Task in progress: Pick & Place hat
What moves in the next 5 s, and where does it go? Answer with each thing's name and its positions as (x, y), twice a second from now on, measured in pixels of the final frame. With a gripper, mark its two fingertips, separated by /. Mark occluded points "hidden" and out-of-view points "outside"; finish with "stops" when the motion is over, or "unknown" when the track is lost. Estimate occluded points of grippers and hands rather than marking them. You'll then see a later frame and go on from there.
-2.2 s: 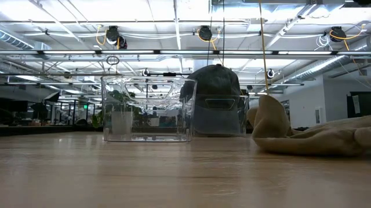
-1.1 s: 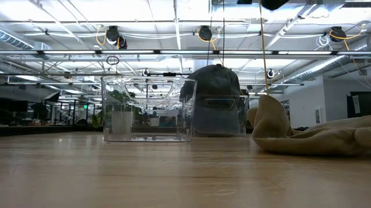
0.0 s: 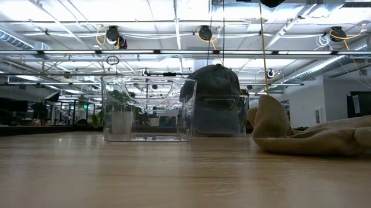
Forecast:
tan baseball cap: hidden hidden hidden hidden hidden hidden (159, 5) (148, 13) (147, 30) (153, 48) (161, 66)
robot's left gripper: outside outside outside outside outside outside outside outside outside (161, 18)/(161, 17) (169, 33)/(169, 33)

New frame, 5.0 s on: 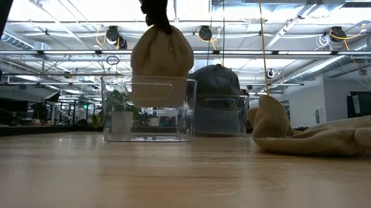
tan baseball cap: (161, 66) (159, 77) (157, 88) (155, 96) stops
robot's left gripper: (169, 33)/(169, 33) (163, 58)/(163, 57) (152, 67)/(152, 67) (162, 32)/(165, 21) outside outside outside outside outside outside outside
robot's right gripper: outside outside outside outside outside outside outside outside outside/(289, 4) (284, 20)/(306, 32) (303, 77)/(327, 86)

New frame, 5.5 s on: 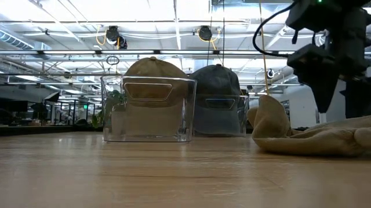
tan baseball cap: (311, 133) (311, 133) (310, 128) (284, 77) (258, 34) (236, 12) (215, 2) hidden hidden hidden hidden
robot's right gripper: (317, 114)/(342, 122) (313, 132)/(337, 143) (303, 122)/(304, 122) (286, 69)/(286, 69) (255, 21)/(255, 21) outside outside outside outside outside outside

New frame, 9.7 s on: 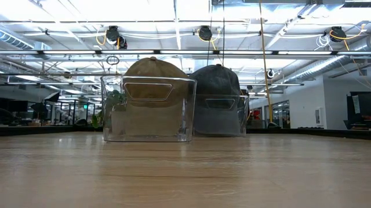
tan baseball cap: hidden hidden hidden hidden hidden (173, 1) (154, 6) (151, 18) (154, 29) (149, 44) (148, 68)
robot's left gripper: outside outside outside outside outside outside outside outside outside (154, 5)/(153, 5) (149, 33)/(149, 33)

